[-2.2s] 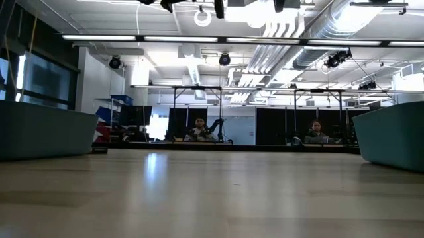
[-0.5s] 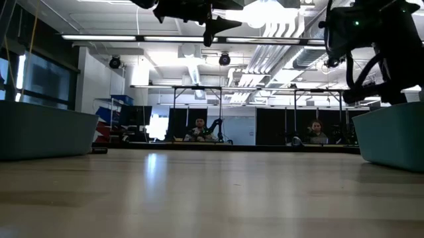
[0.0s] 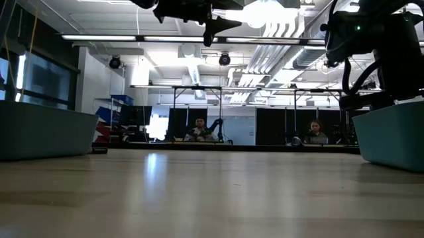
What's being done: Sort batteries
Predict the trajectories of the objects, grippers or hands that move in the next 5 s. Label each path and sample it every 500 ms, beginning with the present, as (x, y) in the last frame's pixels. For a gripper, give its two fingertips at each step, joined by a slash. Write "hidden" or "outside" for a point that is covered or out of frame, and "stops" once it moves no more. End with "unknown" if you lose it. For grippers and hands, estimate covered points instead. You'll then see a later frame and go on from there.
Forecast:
black cylindrical battery: (98, 151) (98, 151) (98, 151) (98, 151) (98, 151) (97, 151) (139, 144) hidden hidden hidden hidden
robot's left gripper: (241, 22)/(242, 8) (231, 21)/(234, 9) (166, 81)/(176, 77) (116, 114)/(122, 114) (105, 144)/(108, 145) (101, 150)/(101, 152) (120, 148)/(120, 149) (226, 46)/(227, 45) outside outside outside
robot's right gripper: outside/(415, 148) (406, 80)/(391, 84) (295, 28)/(294, 31) (285, 27)/(284, 28) (290, 30)/(290, 32) (292, 30)/(292, 33) (294, 18)/(294, 21) (279, 1)/(277, 10) outside outside outside

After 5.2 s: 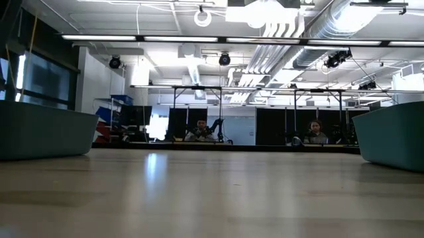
robot's left gripper: outside outside outside outside (246, 7)/(246, 9) (250, 14)/(253, 16) (249, 20)/(250, 20) (251, 24)/(252, 23) outside outside outside
robot's right gripper: outside outside outside outside outside (252, 10)/(253, 12) (252, 10)/(253, 13) (285, 4)/(287, 17) outside outside outside

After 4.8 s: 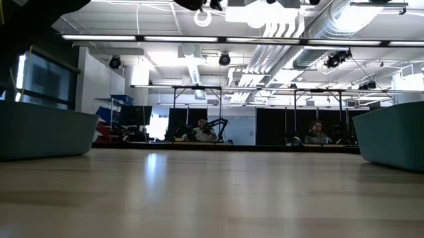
grey-green plastic basket: (41, 131) (41, 131) (41, 131) (41, 131) (41, 131) (41, 131) (41, 131) (41, 131) (41, 131) (44, 132) (100, 133)
robot's left gripper: outside outside outside (271, 7)/outside (234, 50)/(237, 45) (227, 52)/(231, 46) (183, 21)/(183, 17) (100, 15)/outside (18, 88)/outside (14, 123)/outside (61, 122)/(60, 122)
robot's right gripper: outside outside outside (325, 22)/(326, 25) outside outside (384, 40)/(395, 52) (307, 0)/(309, 10) outside/(297, 2) outside outside

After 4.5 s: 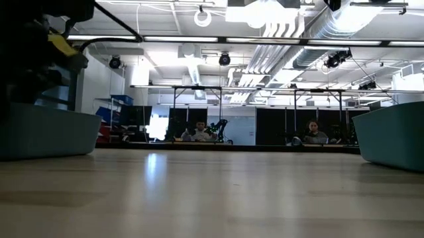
grey-green plastic basket: (44, 132) (100, 133) (147, 135) (180, 136) (188, 135) stops
teal plastic basket: (397, 137) (397, 137) (397, 137) (397, 137) (397, 137) (397, 137) (397, 137) (397, 137) (376, 135) (340, 133) (304, 130)
robot's left gripper: (14, 123)/outside (61, 122)/(60, 122) (159, 129)/(159, 129) (209, 128)/(209, 128) (210, 128)/(211, 127) (213, 124)/(220, 122) (213, 68)/(221, 60) (193, 60)/(200, 55) stops
robot's right gripper: outside outside outside outside outside outside/(301, 7) (396, 41)/(386, 58) outside outside (359, 123)/(359, 123) (298, 119)/(298, 119)

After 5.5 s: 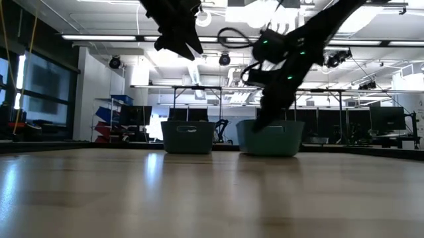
teal plastic basket: (270, 138) (240, 138) stops
robot's left gripper: (194, 59)/(201, 53) (194, 58)/(201, 52) (194, 58)/(201, 51) (141, 95)/(148, 93) (139, 141)/(143, 140) (158, 138)/(161, 137) (153, 137)/(156, 135) (147, 80)/(150, 77) (138, 43)/(140, 39) (137, 46)/(139, 42) (133, 52)/(134, 48)
robot's right gripper: (257, 131)/(257, 131) (223, 134)/(223, 134) (225, 133)/(226, 132) (249, 98)/(248, 102) (274, 139)/(276, 140) (268, 138)/(271, 139) (277, 125)/(280, 126) (312, 59)/(311, 64) (330, 14)/(327, 21) (332, 48)/(332, 48) (328, 71)/(328, 71)

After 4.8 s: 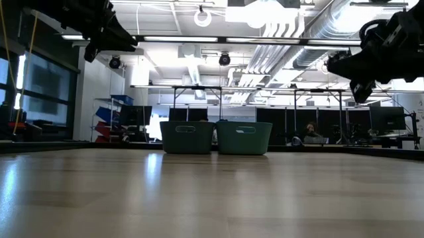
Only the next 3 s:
robot's left gripper: (136, 48)/(138, 44) (126, 58)/(127, 53) (118, 59)/(118, 59) (116, 81)/(116, 81) (116, 82)/(116, 81) (104, 53)/(104, 53) (102, 46)/(102, 46)

